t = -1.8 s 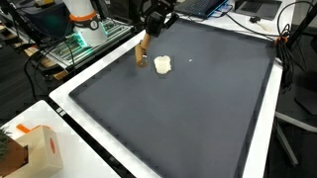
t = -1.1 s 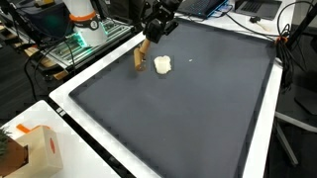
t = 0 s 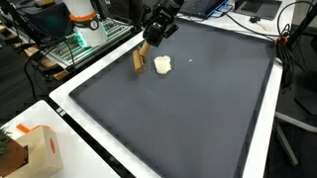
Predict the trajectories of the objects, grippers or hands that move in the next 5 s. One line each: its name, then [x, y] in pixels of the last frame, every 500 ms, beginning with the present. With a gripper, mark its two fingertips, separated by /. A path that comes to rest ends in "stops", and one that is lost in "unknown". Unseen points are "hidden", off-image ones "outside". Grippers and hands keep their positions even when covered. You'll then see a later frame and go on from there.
wooden hand roller: [140, 58] [143, 60] [145, 61] [146, 60] [148, 48] [151, 37] [154, 24] [160, 14] [163, 10] [163, 18] [163, 31]
gripper: [143, 39]/[153, 44] [145, 42]/[155, 46] [147, 44]/[158, 48] [147, 44]/[157, 46] [145, 37]/[155, 38] [147, 20]/[156, 20] outside outside outside outside [167, 14]/[160, 10]

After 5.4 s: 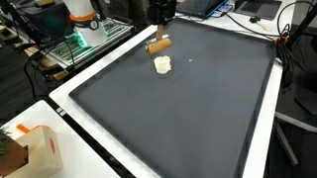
wooden hand roller: [159, 42] [159, 49] [159, 52] [160, 53] [161, 54] [163, 55] [165, 57] [167, 59] [166, 58] [162, 54] [159, 52]
gripper: [165, 26]/[158, 22] [165, 36]/[158, 32] [164, 40]/[158, 36] [164, 40]/[157, 36] [164, 40]/[157, 36] [167, 41]/[160, 37] [170, 43]/[164, 40] [172, 45]/[166, 42] [172, 44]/[165, 40] [168, 42]/[161, 37] [164, 41]/[158, 36]

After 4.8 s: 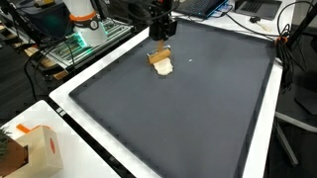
wooden hand roller: [159, 52] [157, 51] [155, 42] [156, 26] [159, 12] [160, 9] [161, 7] [168, 16] [171, 23] [170, 29] [168, 34]
gripper: [166, 41]/[159, 36] [163, 41]/[157, 35] [162, 31]/[155, 26] [160, 6]/[154, 2] outside outside outside [160, 4]/outside [163, 19]/[166, 7] [159, 29]/[162, 17] [156, 35]/[161, 24]

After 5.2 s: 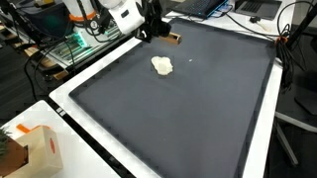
wooden hand roller: [168, 37] [170, 40] [171, 42] [168, 42] [164, 42] [159, 38] [158, 33] [157, 31] [154, 32] [150, 36] [142, 43]
gripper: [157, 37]/[161, 26] [158, 42]/[163, 32] [159, 42]/[166, 33] [157, 41]/[165, 33] [154, 36]/[163, 29] [149, 26]/[160, 21] [147, 14]/[160, 10] [147, 2]/outside outside [143, 9]/[157, 11] [137, 16]/[151, 21]

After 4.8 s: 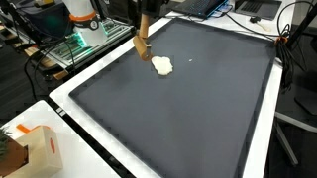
wooden hand roller: [143, 42] [140, 45] [140, 46] [139, 50] [139, 55] [142, 59] [144, 63] [148, 63] [152, 62] [156, 56] [164, 44]
gripper: [138, 14]/[152, 18] [137, 19]/[151, 24] [140, 23]/[152, 28] [142, 30]/[153, 35] [140, 35]/[151, 39] [141, 39]/[151, 43] [146, 46]/[156, 48] [149, 50]/[159, 50] [151, 48]/[161, 47] [153, 41]/[163, 39] [162, 26]/[169, 22]

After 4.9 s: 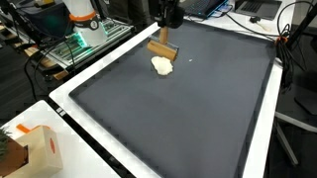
wooden hand roller: [163, 46] [168, 31] [170, 20] [169, 17] [167, 24] [162, 38] [159, 46] [158, 51] [160, 54] [164, 56] [167, 58]
gripper: [161, 29]/[168, 25] [169, 8]/[172, 3] outside outside [171, 1]/outside [167, 25]/[161, 19] [163, 34]/[157, 29] [164, 40]/[157, 35] [166, 41]/[158, 37] [169, 42]/[162, 39] [174, 45]/[167, 42]

